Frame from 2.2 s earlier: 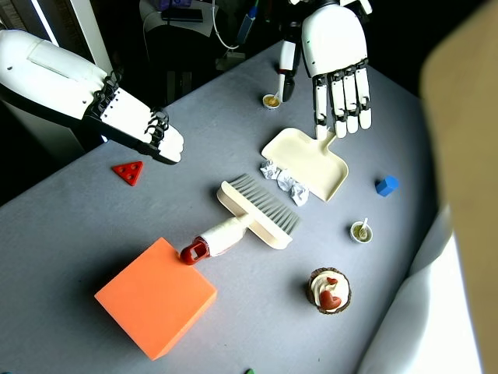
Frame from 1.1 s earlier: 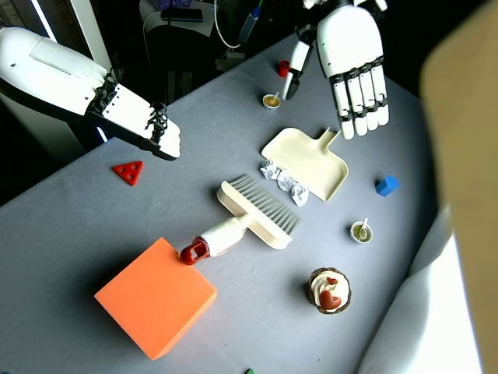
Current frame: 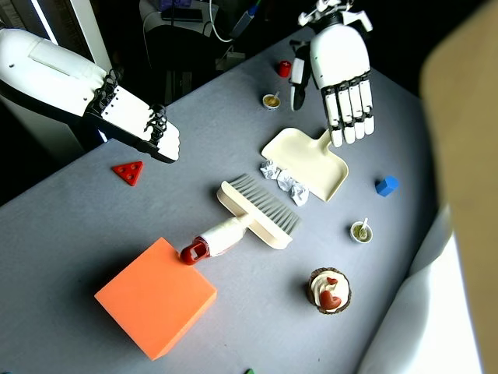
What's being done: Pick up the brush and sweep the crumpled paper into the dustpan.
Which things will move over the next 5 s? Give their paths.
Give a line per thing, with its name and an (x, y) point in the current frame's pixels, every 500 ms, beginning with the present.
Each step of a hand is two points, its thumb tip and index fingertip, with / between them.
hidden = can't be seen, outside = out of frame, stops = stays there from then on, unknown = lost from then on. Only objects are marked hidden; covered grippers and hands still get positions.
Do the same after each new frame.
cream dustpan: (307, 161) (307, 161) (307, 161) (307, 161) (307, 161) (295, 148) (286, 149) (293, 154) (303, 159) (311, 163) (316, 168)
crumpled paper ball: (300, 194) (300, 194) (300, 194) (300, 194) (300, 194) (300, 194) (298, 198) (302, 205) (309, 212) (311, 215) (310, 217)
left robot hand: (116, 133)/(171, 160) (117, 132)/(172, 159) (116, 133)/(172, 159) (116, 133)/(171, 159) (117, 132)/(172, 159) (120, 123)/(176, 149) (127, 130)/(182, 155) (137, 155)/(193, 179) (147, 183)/(204, 205) (170, 211)/(221, 236) (199, 237)/(242, 270)
right robot hand: (296, 109)/(338, 146) (300, 118)/(339, 150) (302, 124)/(340, 154) (303, 126)/(338, 154) (304, 128)/(335, 152) (309, 125)/(330, 143) (308, 131)/(325, 147) (316, 135)/(334, 152) (326, 139)/(345, 156) (335, 143)/(354, 160) (341, 146)/(360, 164)

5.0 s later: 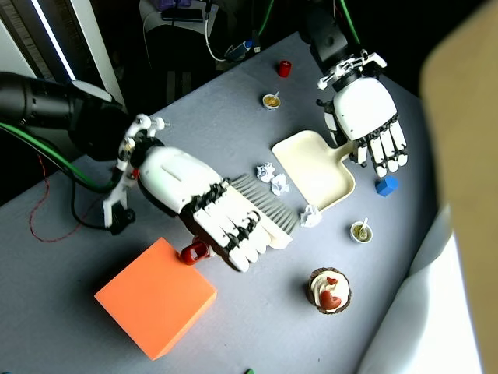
hand brush with red-tipped handle: (247, 217) (247, 218) (247, 217) (249, 208) (243, 210) (237, 217) (244, 215) (250, 210) (251, 203) (254, 195) (270, 202)
cream dustpan: (316, 168) (315, 175) (323, 174) (324, 176) (318, 180) stops
orange box: (156, 298) (156, 298) (156, 298) (143, 285) (129, 288) (126, 304) (136, 299) (149, 290) (149, 284) stops
left robot hand: (199, 237)/(242, 270) (201, 251)/(243, 295) (204, 249)/(242, 294) (206, 249)/(199, 269) (195, 251)/(181, 264) (191, 270)/(183, 284) (204, 264)/(199, 275) (224, 261)/(219, 257) (242, 254)/(226, 229) (268, 238)/(259, 201) (296, 250)/(287, 214)
right robot hand: (341, 146)/(360, 164) (340, 153)/(360, 171) (348, 150)/(368, 168) (349, 152)/(370, 169) (343, 154)/(363, 172) stops

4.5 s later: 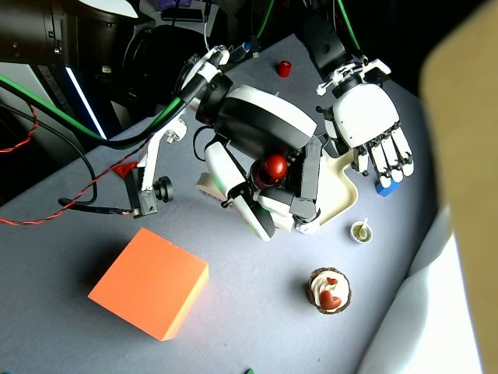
hand brush with red-tipped handle: (254, 195) (270, 202) (289, 207) (309, 204) (312, 194) (299, 188) (285, 182) (285, 178) (294, 177) (302, 169) (308, 154)
left robot hand: (268, 238)/(259, 201) (296, 250)/(287, 214) (326, 255)/(316, 220) (348, 244)/(339, 212) (345, 232)/(336, 200) (323, 230)/(316, 198) (300, 228)/(295, 196) (297, 221)/(292, 188) (307, 210)/(302, 176) (320, 198)/(313, 164) (331, 185)/(322, 153)
right robot hand: (343, 154)/(363, 172) (344, 155)/(363, 173) (344, 155)/(362, 174) (343, 156)/(362, 175) (342, 157)/(361, 175) (342, 155)/(360, 173) (341, 154)/(358, 171) (338, 153)/(356, 170) (335, 151)/(353, 170) stops

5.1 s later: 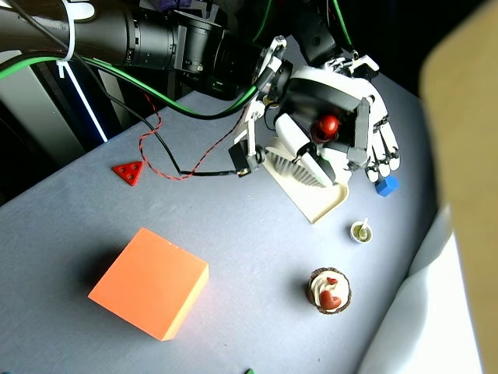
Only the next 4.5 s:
hand brush with red-tipped handle: (307, 153) (288, 156) (283, 161) (273, 170) (242, 184) (234, 189) (232, 200) (236, 211) stops
left robot hand: (330, 185)/(321, 152) (311, 189)/(300, 158) (300, 202)/(287, 168) (278, 220)/(262, 185) (223, 235)/(203, 209) (208, 227)/(217, 211) (193, 215)/(246, 220) (185, 195)/(273, 234) (182, 173)/(279, 210) (155, 195)/(240, 227)
right robot hand: (333, 150)/(352, 169) (333, 150)/(352, 169) (333, 150)/(353, 168) (334, 150)/(353, 168) (332, 150)/(352, 168) (327, 152)/(357, 179) (327, 154)/(366, 185) (335, 155)/(382, 185) (333, 151)/(383, 182) (330, 143)/(381, 175)

